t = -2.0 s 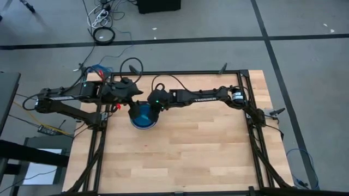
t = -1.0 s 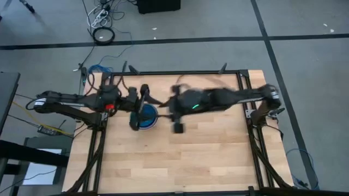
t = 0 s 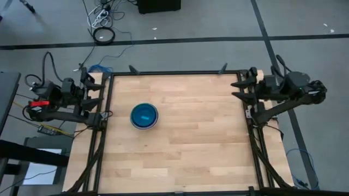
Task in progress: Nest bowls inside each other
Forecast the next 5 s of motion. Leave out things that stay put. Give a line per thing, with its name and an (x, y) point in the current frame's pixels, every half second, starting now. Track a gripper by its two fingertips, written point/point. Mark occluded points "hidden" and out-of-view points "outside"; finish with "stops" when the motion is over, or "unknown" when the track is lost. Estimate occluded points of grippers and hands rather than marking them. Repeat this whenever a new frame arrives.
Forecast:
robot's left gripper: (107, 87)/(105, 98) (118, 91)/(118, 102) (121, 93)/(122, 103) (121, 97)/(121, 107) (127, 100)/(127, 110) (131, 103)/(132, 113) (137, 109)/(137, 119) (138, 111)/(138, 121) (138, 115)/(137, 125) stops
robot's right gripper: (230, 93)/(229, 86) (228, 96)/(228, 90) (222, 100)/(222, 94) (223, 104)/(222, 98) (222, 108)/(222, 103) (218, 111)/(218, 106) (217, 115)/(216, 110) stops

